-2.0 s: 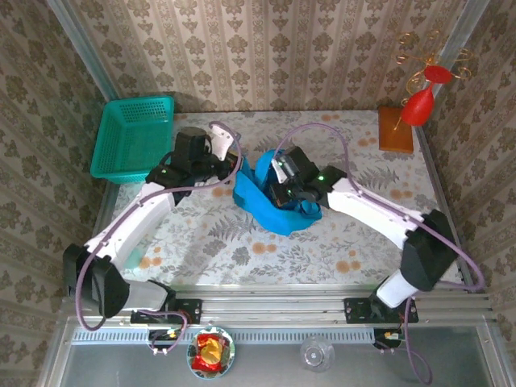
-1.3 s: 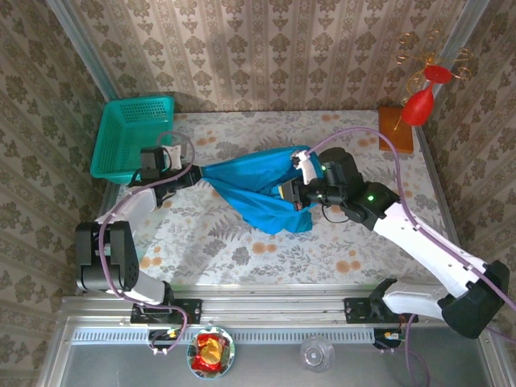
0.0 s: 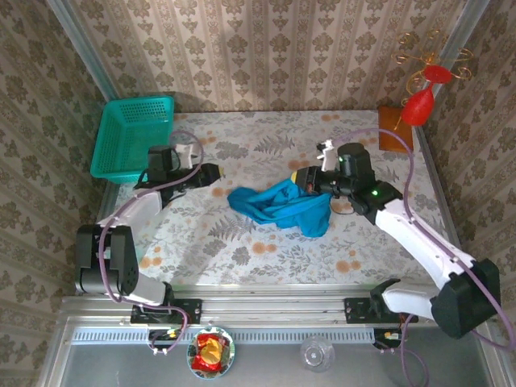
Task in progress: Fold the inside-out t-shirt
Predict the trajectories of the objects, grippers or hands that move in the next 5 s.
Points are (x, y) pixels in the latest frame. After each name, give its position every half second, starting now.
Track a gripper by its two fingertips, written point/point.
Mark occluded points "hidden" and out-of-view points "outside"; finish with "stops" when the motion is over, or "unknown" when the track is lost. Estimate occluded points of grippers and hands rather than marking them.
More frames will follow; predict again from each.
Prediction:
blue t-shirt: (284, 206) (255, 214) (257, 222) (256, 227) (272, 197) (335, 210) (305, 215) (284, 221) (287, 223) (289, 226) (274, 210)
robot's left gripper: (215, 172)/(222, 170) (254, 166)/(260, 174) (272, 191)/(272, 194) (268, 187)/(268, 187) (203, 169)/(203, 169) (200, 169)/(205, 168) (272, 180)/(281, 189) (240, 192)/(240, 192) (263, 190)/(274, 196) (291, 213)/(299, 221) (271, 184)/(272, 184)
robot's right gripper: (293, 177)/(293, 177) (266, 183)/(266, 183) (266, 188)/(266, 188) (259, 191)/(259, 191) (329, 166)/(329, 166) (345, 185)/(345, 185) (310, 157)/(310, 157) (336, 208)/(337, 208) (327, 208)/(350, 209) (321, 215)/(333, 218) (326, 206)/(327, 206)

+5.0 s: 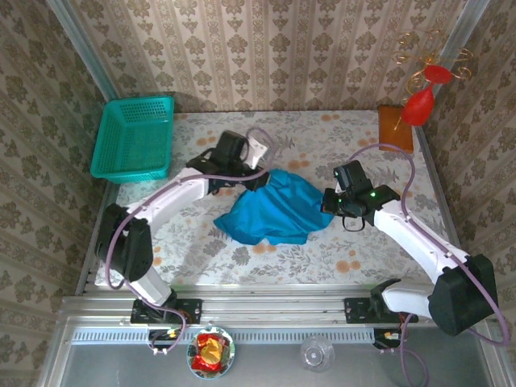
blue t-shirt: (274, 210) (273, 211) (272, 210) (261, 204) (250, 197) (248, 198) (246, 199) (246, 190) (266, 204) (269, 210) (268, 211)
robot's left gripper: (268, 178)/(269, 179) (265, 190)/(266, 190) (259, 185)/(259, 185) (231, 152)/(232, 153) (218, 214)/(225, 214) (212, 194)/(227, 194) (226, 203)/(233, 204) (216, 154)/(216, 154) (228, 196)/(229, 196) (222, 212)/(234, 213) (241, 204)/(250, 207)
robot's right gripper: (326, 204)/(326, 204) (293, 187)/(309, 193) (290, 189)/(291, 189) (327, 145)/(328, 145) (301, 185)/(311, 187) (259, 193)/(276, 199) (266, 219)/(267, 219) (294, 166)/(295, 167) (317, 200)/(320, 200) (300, 206)/(314, 207) (277, 203)/(288, 203)

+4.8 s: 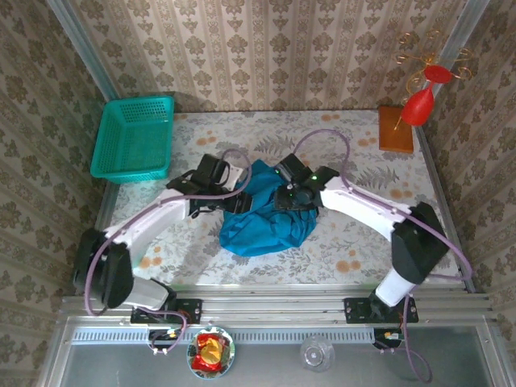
robot's left gripper: (238, 200)/(249, 204) (235, 205)/(242, 206) (230, 200)/(231, 200) (207, 197)/(207, 197) (224, 199)/(233, 202) (239, 205)/(245, 206) (245, 205)/(251, 207) (243, 193)/(248, 193) (241, 195)/(246, 195) stops
robot's right gripper: (281, 203)/(294, 204) (282, 204)/(284, 204) (280, 179)/(281, 179) (332, 191)/(334, 191) (301, 202)/(312, 202) (266, 213)/(279, 212) (270, 180)/(282, 182) (260, 193)/(271, 194) (258, 200)/(271, 202) (254, 195)/(271, 196) (247, 186)/(260, 189)

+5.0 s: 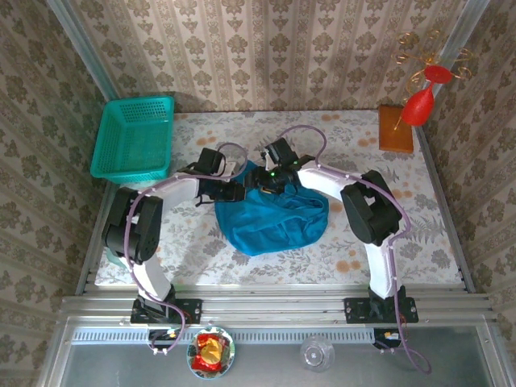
blue t-shirt: (270, 210) (270, 210) (270, 210) (270, 210) (270, 210) (274, 207) (279, 208) (283, 209) (287, 202) (280, 159) (278, 172)
robot's left gripper: (238, 196)/(244, 196) (239, 197)/(244, 197) (239, 197)/(244, 197) (239, 199)/(244, 199) (237, 198)/(242, 198) (216, 181)/(223, 181) (226, 198)/(235, 198) (224, 210)/(232, 210) (219, 188)/(219, 188) (162, 113)/(162, 113) (195, 217)/(203, 215)
robot's right gripper: (247, 186)/(260, 189) (250, 186)/(261, 190) (258, 197)/(274, 198) (247, 184)/(259, 185) (254, 184)/(254, 184) (288, 170)/(289, 170) (353, 207)/(353, 207) (357, 205)/(357, 205) (353, 175)/(354, 175) (379, 96)/(379, 96) (359, 200)/(359, 200)

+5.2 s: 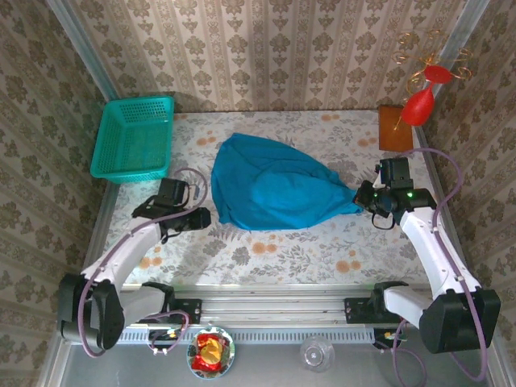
blue t-shirt: (278, 185) (278, 185) (278, 186) (276, 187) (276, 187) (276, 187) (276, 187) (276, 187) (276, 186) (276, 186) (286, 166)
robot's left gripper: (197, 220)/(208, 219) (221, 207)/(234, 208) (209, 213)/(220, 213) (207, 217)/(212, 217) (212, 218)/(224, 218) (218, 219)/(228, 220) (221, 222)/(231, 222) (215, 220)/(222, 220) (208, 220)/(215, 219) (214, 221)/(215, 221) (177, 161)/(177, 161)
robot's right gripper: (358, 198)/(359, 198) (358, 195)/(358, 195) (358, 193)/(359, 194) (358, 193)/(359, 194) (358, 193)/(359, 194) (359, 193)/(359, 194) (359, 193)/(359, 194) (359, 194)/(359, 194) (359, 194)/(359, 194) (359, 192)/(360, 193) (372, 153)/(373, 154)

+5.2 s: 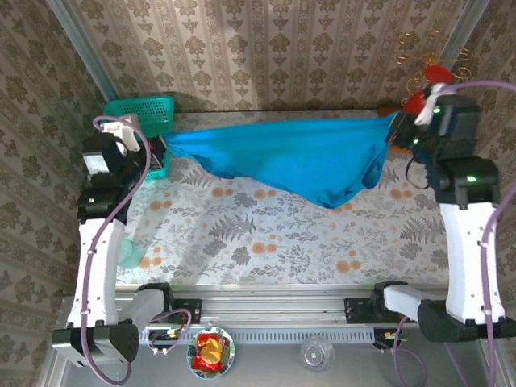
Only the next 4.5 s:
blue t-shirt: (292, 155) (302, 154) (283, 162) (287, 184) (282, 194) (278, 205) (282, 197) (291, 172) (284, 142) (283, 201)
robot's left gripper: (161, 140)/(162, 140) (142, 95)/(143, 95) (160, 108)/(161, 108) (189, 191)/(190, 191) (197, 230)/(198, 230) (193, 232)/(193, 231) (191, 230)/(192, 230) (185, 175)/(185, 175) (172, 173)/(173, 173) (179, 223)/(186, 219)
robot's right gripper: (399, 119)/(400, 120) (401, 114)/(402, 114) (405, 126)/(406, 126) (357, 198)/(357, 198) (353, 244)/(363, 252) (338, 206)/(351, 212) (324, 192)/(327, 192) (354, 108)/(354, 108) (378, 116)/(379, 116) (350, 194)/(362, 198)

